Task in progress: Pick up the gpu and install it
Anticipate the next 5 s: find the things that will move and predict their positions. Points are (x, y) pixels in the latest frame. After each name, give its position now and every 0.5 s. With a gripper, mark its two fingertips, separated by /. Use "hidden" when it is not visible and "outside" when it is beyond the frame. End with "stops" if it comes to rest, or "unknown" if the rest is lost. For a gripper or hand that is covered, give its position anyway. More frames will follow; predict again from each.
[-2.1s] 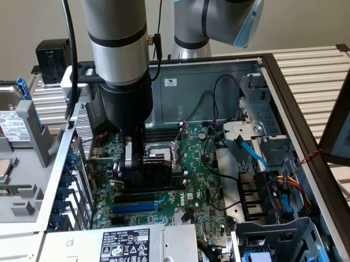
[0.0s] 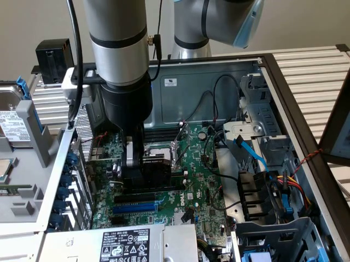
graphics card with black cooler: (133, 172) (133, 174) (132, 176) (132, 178) (131, 181) (130, 183) (130, 185) (130, 187) stops
robot gripper: (133, 174)/(134, 167) (133, 176)/(134, 169) (133, 178)/(134, 171) (132, 180)/(133, 173) (132, 183)/(133, 176) (131, 186)/(132, 179) (131, 188)/(132, 181) (131, 190)/(132, 183) stops

